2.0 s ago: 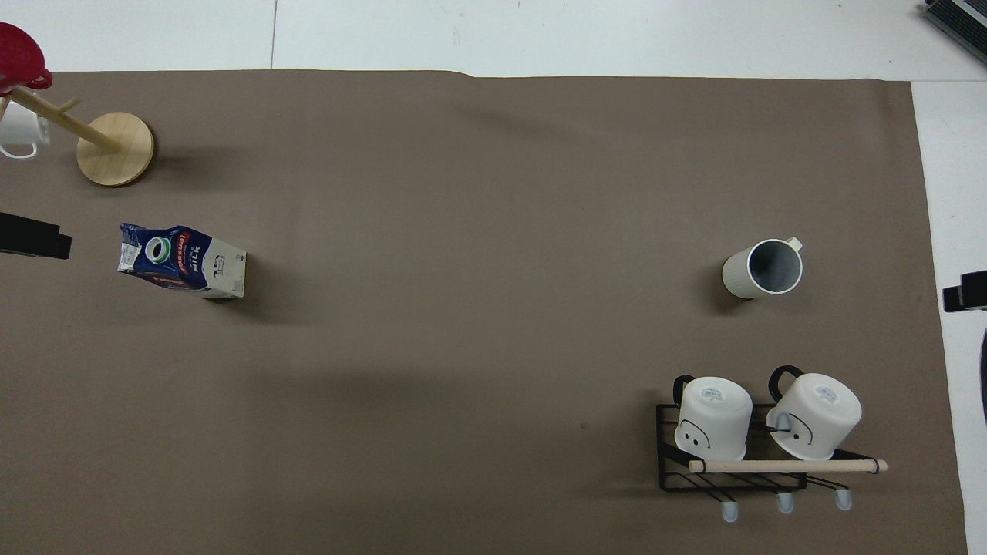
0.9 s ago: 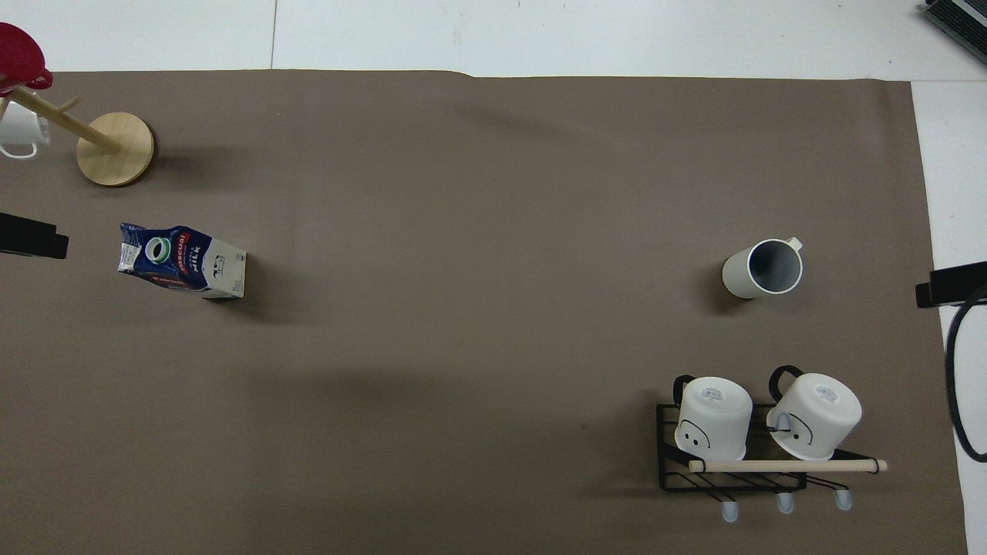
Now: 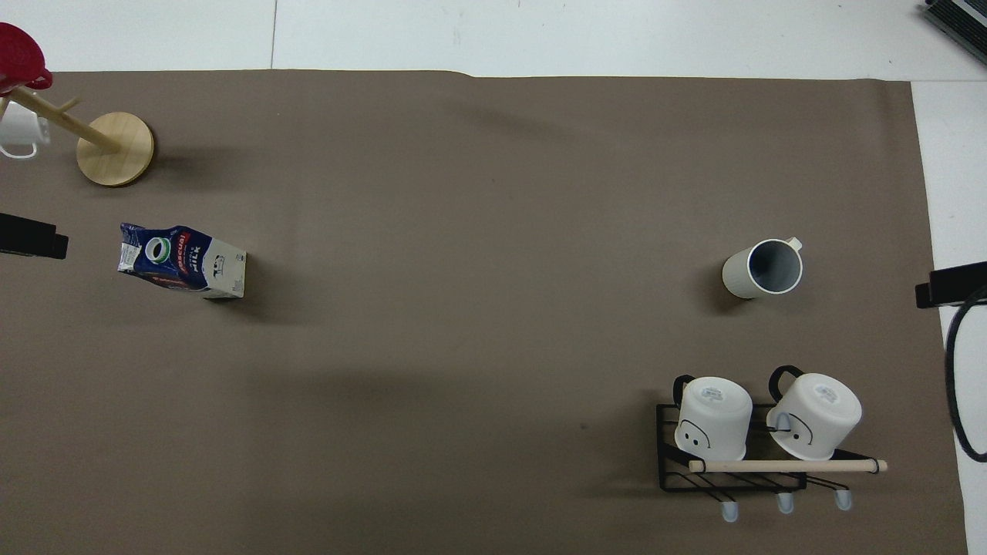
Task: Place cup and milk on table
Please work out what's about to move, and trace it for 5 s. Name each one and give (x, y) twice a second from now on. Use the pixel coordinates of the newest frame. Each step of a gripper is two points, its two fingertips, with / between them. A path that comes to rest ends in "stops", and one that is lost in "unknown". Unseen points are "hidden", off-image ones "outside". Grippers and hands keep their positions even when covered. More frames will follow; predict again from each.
left gripper: (66, 248)/(56, 236) (66, 248)/(56, 236) (68, 248)/(57, 236) (68, 248)/(57, 236) (69, 248)/(59, 236) (69, 248)/(59, 236) (80, 239)/(71, 227) (128, 223)/(125, 212) (165, 228)/(164, 217) (177, 230)/(177, 217) (194, 239)/(195, 225)
right gripper: (918, 296)/(931, 281) (918, 296)/(931, 281) (916, 296)/(930, 281) (913, 299)/(927, 284) (913, 302)/(927, 285) (913, 304)/(927, 287) (915, 305)/(928, 290) (852, 278)/(858, 266) (774, 276)/(778, 264) (752, 273)/(756, 261) (710, 261)/(710, 252)

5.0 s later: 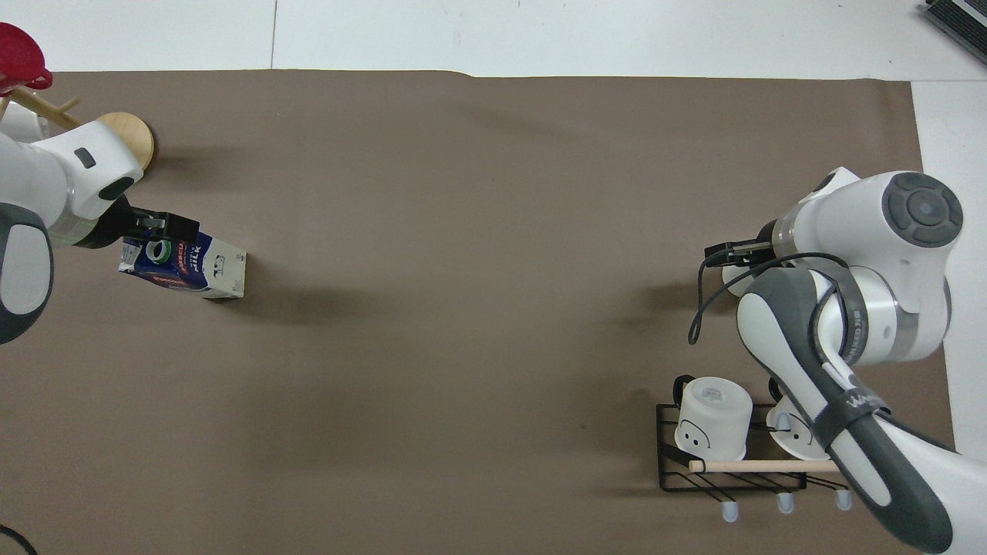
blue and white milk carton: (182, 261) (182, 261) (182, 261) (185, 260) (180, 251) (159, 233) (204, 227) (217, 228) (259, 234) (329, 248) (412, 250)
white cup with grey interior: (763, 268) (763, 268) (759, 265) (712, 251) (683, 248) hidden hidden hidden hidden (515, 281) (515, 281)
left gripper: (194, 239)/(196, 225) (174, 253)/(176, 233) (180, 253)/(182, 237) (189, 253)/(191, 240) (181, 247)/(183, 233) (158, 230)/(159, 216) (208, 222)/(210, 207) (223, 222)/(225, 207) (271, 229)/(273, 214) (353, 242)/(353, 225) (444, 239)/(444, 221)
right gripper: (708, 261)/(708, 251) (725, 270)/(723, 256) (722, 264)/(720, 253) (670, 248)/(669, 237) (602, 255)/(601, 244) (517, 276)/(515, 263) (489, 282)/(488, 271) (486, 284)/(484, 273) (486, 287)/(481, 270) (490, 257)/(487, 242) (582, 240)/(591, 222)

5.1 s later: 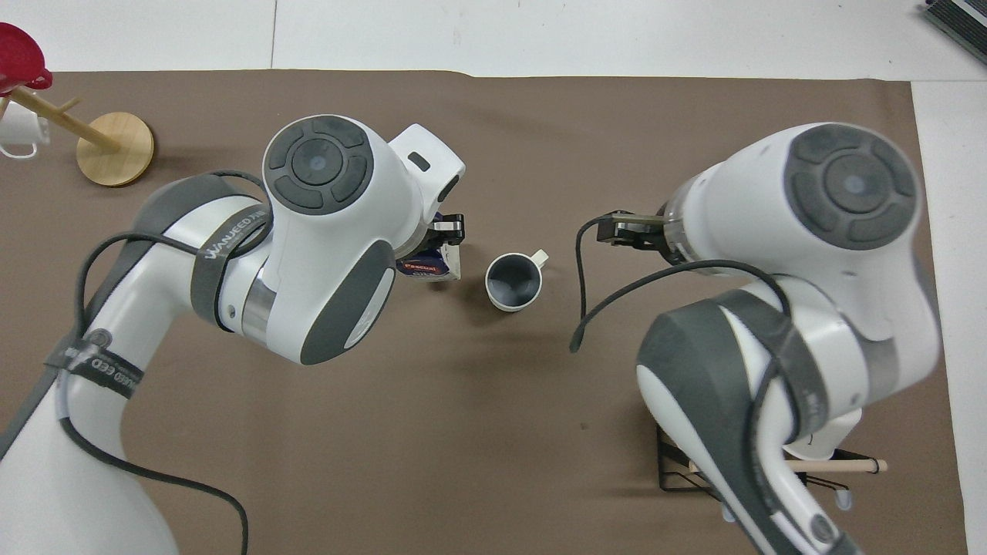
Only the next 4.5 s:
left gripper: (461, 239)/(461, 220) (480, 250)/(480, 231) (475, 257)/(475, 237) (480, 256)/(477, 233) (416, 243)/(410, 222) (238, 223)/(232, 203) (85, 209)/(72, 194) (14, 230)/(2, 217) (20, 231)/(5, 215) (25, 235)/(7, 218)
right gripper: (600, 237)/(611, 219) (798, 257)/(807, 240) (875, 274)/(886, 256) (934, 288)/(952, 270) (920, 290)/(935, 273) (909, 290)/(921, 273) stops

